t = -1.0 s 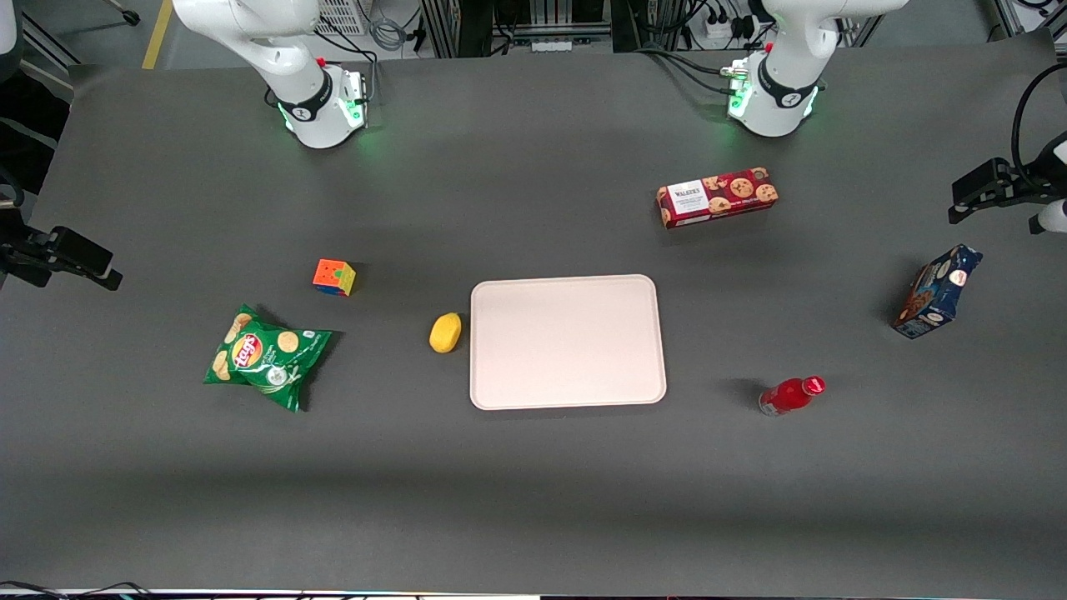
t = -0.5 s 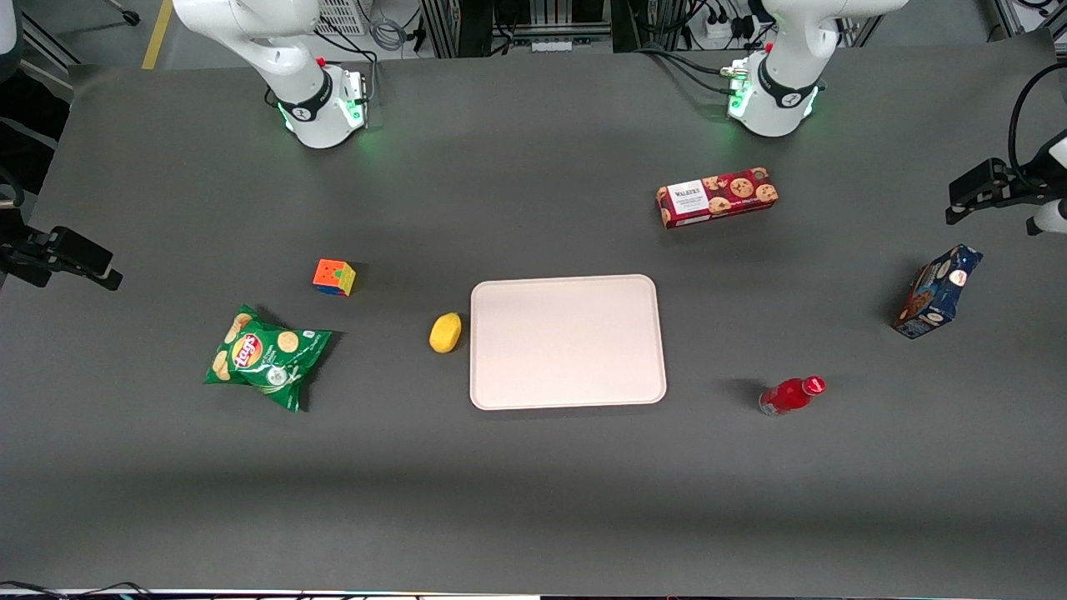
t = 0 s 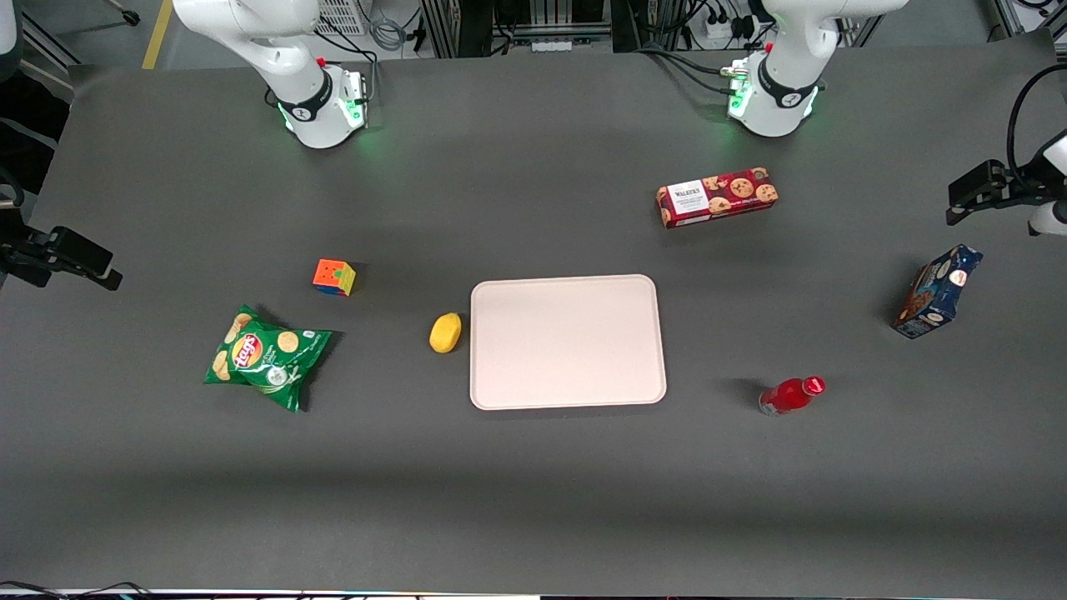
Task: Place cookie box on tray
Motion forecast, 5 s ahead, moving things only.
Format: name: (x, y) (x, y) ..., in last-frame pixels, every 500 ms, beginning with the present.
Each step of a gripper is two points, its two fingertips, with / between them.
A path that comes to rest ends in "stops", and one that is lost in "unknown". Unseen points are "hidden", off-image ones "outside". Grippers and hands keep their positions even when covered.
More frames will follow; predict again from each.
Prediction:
blue cookie box: (937, 292) (937, 292) (937, 292) (937, 292) (937, 292) (943, 291) (969, 275) (974, 212) (777, 221) (662, 323) (647, 332)
right gripper: (947, 212)/(950, 223) (1044, 152)/(1040, 175) (1020, 190)/(1022, 215) (944, 244)/(961, 268) (923, 266)/(945, 288) (932, 276)/(949, 291) (966, 256)/(985, 273) (974, 190)/(999, 213) (766, 205)/(794, 220) (650, 320)/(673, 322) (635, 327)/(659, 328)

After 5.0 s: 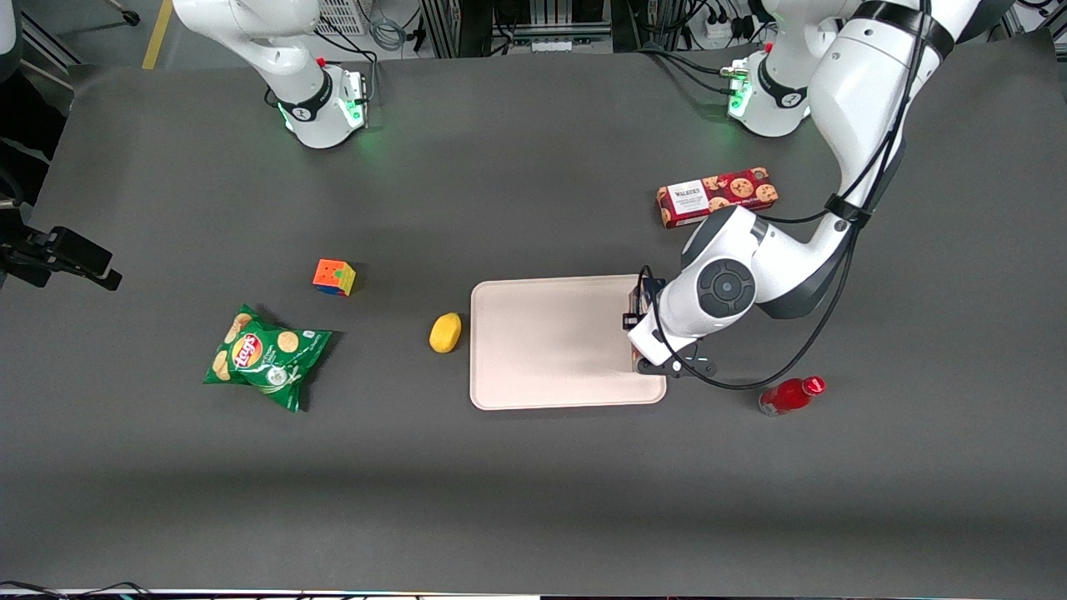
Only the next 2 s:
right gripper: (635, 327)/(659, 328) (624, 328)/(665, 330) (731, 269)/(761, 280) (869, 194)/(878, 214) (905, 186)/(907, 201)

